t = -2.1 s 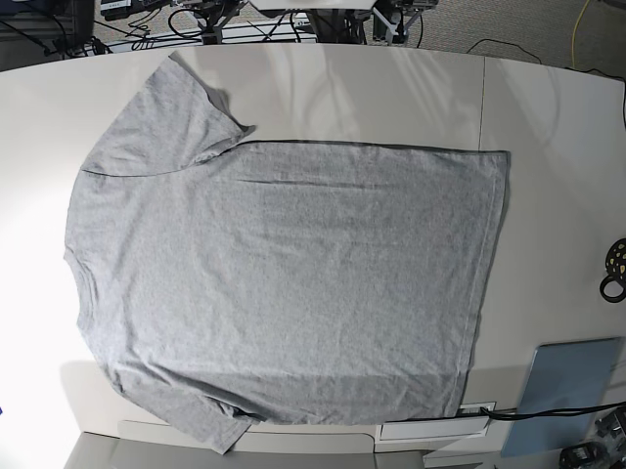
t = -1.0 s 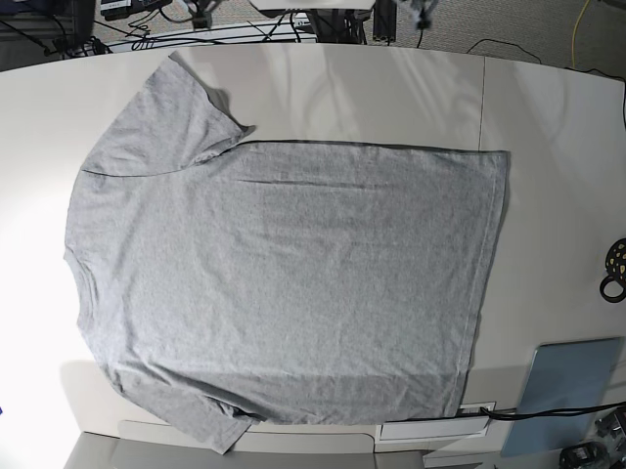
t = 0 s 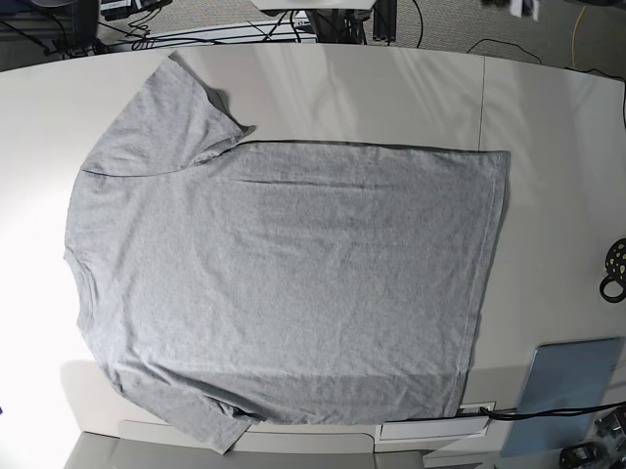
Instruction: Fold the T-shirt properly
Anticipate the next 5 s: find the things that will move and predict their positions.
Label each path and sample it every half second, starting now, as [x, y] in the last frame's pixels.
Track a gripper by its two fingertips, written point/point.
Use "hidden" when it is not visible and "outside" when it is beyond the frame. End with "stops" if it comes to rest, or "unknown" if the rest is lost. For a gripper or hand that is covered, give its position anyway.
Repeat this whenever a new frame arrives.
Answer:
grey T-shirt: [273, 271] [273, 271] [273, 271] [272, 271] [272, 273] [276, 271] [281, 265] [282, 264] [283, 265] [278, 261] [287, 224]
robot's left gripper: [499, 8]/[487, 6] [531, 108]/[518, 101] [495, 163]/[474, 140] [486, 189]/[470, 167] [482, 176]/[481, 174] [484, 164]/[483, 162] [479, 141]/[478, 140] [478, 140]/[478, 138] [479, 140]/[478, 139] [473, 139]/[472, 138] [490, 93]/[489, 92]
robot's right gripper: outside [124, 56]/[112, 62] [70, 97]/[58, 104] [68, 101]/[54, 110] [83, 95]/[70, 105] [89, 92]/[79, 105] [118, 86]/[104, 114] [126, 96]/[117, 124] [156, 129]/[150, 154] [121, 139]/[121, 141] [102, 101]/[101, 103]

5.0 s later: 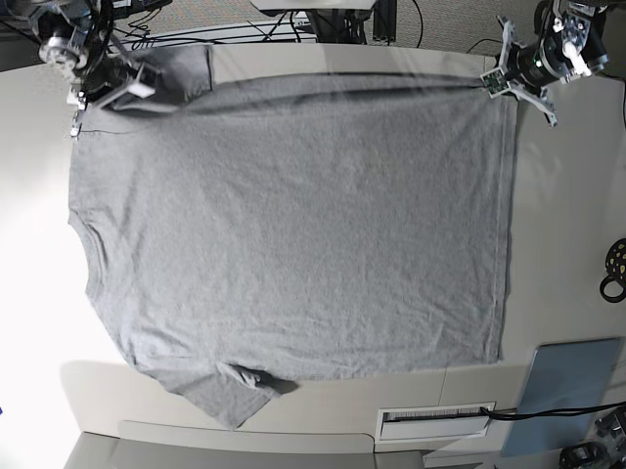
grey T-shirt: [287, 224] [289, 210] [291, 222] [291, 235] [291, 240] [291, 240] [291, 242] [291, 242] [291, 242] [288, 234] [288, 191]
robot's left gripper: [490, 93]/[489, 92] [492, 57]/[492, 55] [495, 112]/[494, 110] [491, 158]/[490, 157] [492, 167]/[491, 166] [493, 173]/[491, 172] [499, 196]/[498, 194] [506, 206]/[485, 185] [468, 173]/[468, 173] [465, 154]/[464, 154] [467, 98]/[467, 98]
robot's right gripper: [102, 101]/[101, 103] [104, 56]/[104, 58] [89, 134]/[88, 136] [107, 183]/[106, 185] [124, 227]/[123, 228] [127, 227]/[126, 229] [128, 228]/[126, 229] [129, 224]/[118, 239] [104, 198]/[103, 199] [110, 159]/[109, 160] [104, 107]/[104, 108]

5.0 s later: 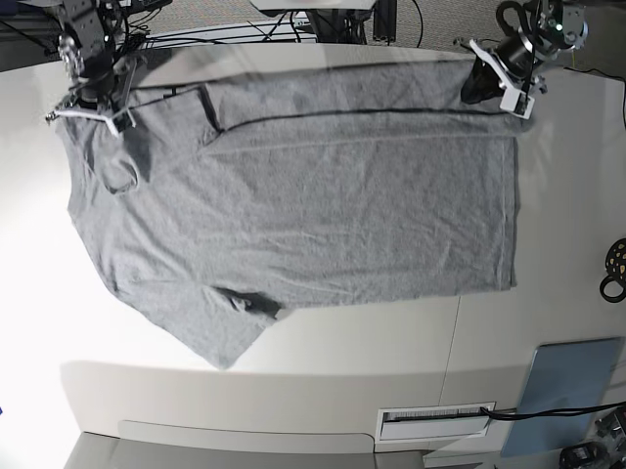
grey T-shirt: [288, 191] [286, 179] [286, 179] [280, 176] [276, 174] stops
robot's left gripper: [467, 98]/[467, 98] [469, 88]/[468, 88] [467, 92]/[467, 92] [467, 90]/[467, 89] [464, 96]/[464, 96] [519, 212]/[484, 201] [517, 273]/[488, 275] [509, 274]/[481, 275] [477, 272]/[471, 272] [475, 269]/[473, 269] [476, 267]/[474, 267]
robot's right gripper: [104, 107]/[104, 108] [75, 87]/[74, 88] [90, 110]/[89, 110] [96, 91]/[95, 91] [78, 102]/[78, 102] [77, 188]/[57, 196] [101, 206]/[81, 213] [103, 204]/[83, 212] [98, 214]/[78, 221] [113, 271]/[91, 279] [140, 297]/[120, 304]

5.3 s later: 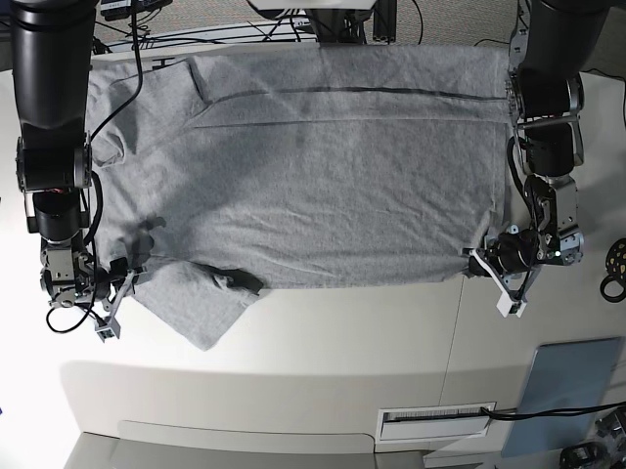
grey T-shirt: [276, 173] [276, 173] [274, 171] [271, 168] [269, 164] [269, 164] [270, 162] [271, 160] [272, 157] [273, 138] [274, 124]
robot's left gripper: [476, 267]/[474, 267] [476, 267]/[474, 267] [476, 275]/[474, 275] [472, 250]/[470, 250] [478, 240]/[476, 239] [479, 237]/[477, 237] [479, 237]/[477, 236] [479, 237]/[477, 236] [479, 237]/[477, 237] [475, 213]/[473, 213] [490, 165]/[488, 164]
robot's right gripper: [130, 277]/[111, 282] [130, 262]/[129, 263] [103, 262]/[102, 262] [76, 262]/[76, 263] [85, 281]/[67, 288] [130, 277]/[112, 283] [128, 260]/[110, 266] [135, 252]/[134, 253] [93, 263]/[91, 264] [66, 204]/[65, 205] [65, 144]/[63, 144]

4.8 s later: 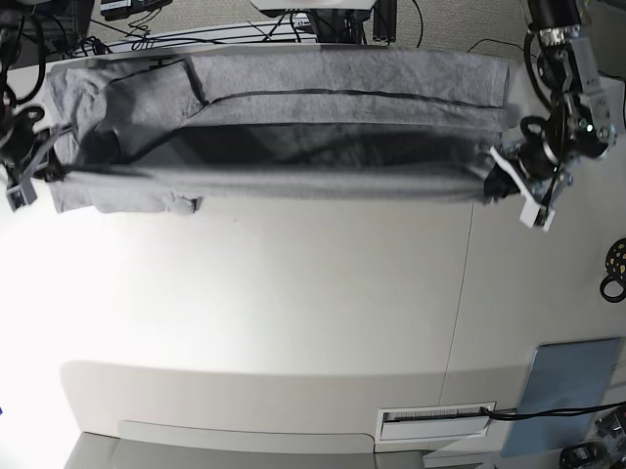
grey T-shirt: [274, 127] [274, 120] [274, 119] [275, 119] [275, 119] [313, 123] [310, 125] [279, 125] [259, 126] stops
robot's left gripper: [492, 196]/[490, 195] [490, 158]/[488, 157] [495, 159]/[484, 156] [505, 148]/[480, 144] [489, 136]/[471, 134] [506, 149]/[501, 148] [465, 150]/[460, 149] [335, 142]/[331, 141] [306, 157]/[301, 155] [296, 163]/[274, 145] [345, 148]/[345, 148]
robot's right gripper: [62, 169]/[60, 169] [70, 120]/[68, 121] [73, 108]/[69, 110] [76, 107]/[66, 112] [97, 119]/[87, 123] [117, 108]/[107, 112] stops

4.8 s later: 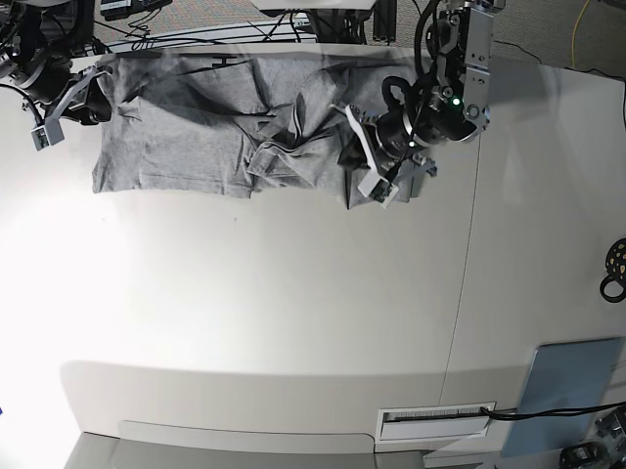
robot's left gripper: [341, 165]/[340, 165] [329, 130]/[329, 130] [281, 203]/[280, 202] [271, 99]/[260, 79] [318, 107]/[306, 89] [293, 91]/[291, 89] [258, 102]/[244, 84] [282, 143]/[259, 117] [349, 177]/[323, 157] [356, 177]/[330, 157] [357, 176]/[331, 156]
robot's right gripper: [114, 108]/[104, 112] [114, 108]/[104, 112] [114, 108]/[104, 112] [114, 108]/[104, 112] [114, 108]/[104, 112] [114, 108]/[104, 112] [114, 108]/[104, 112] [113, 108]/[103, 112] [106, 127]/[81, 135] [119, 130]/[101, 130] [112, 147]/[98, 146]

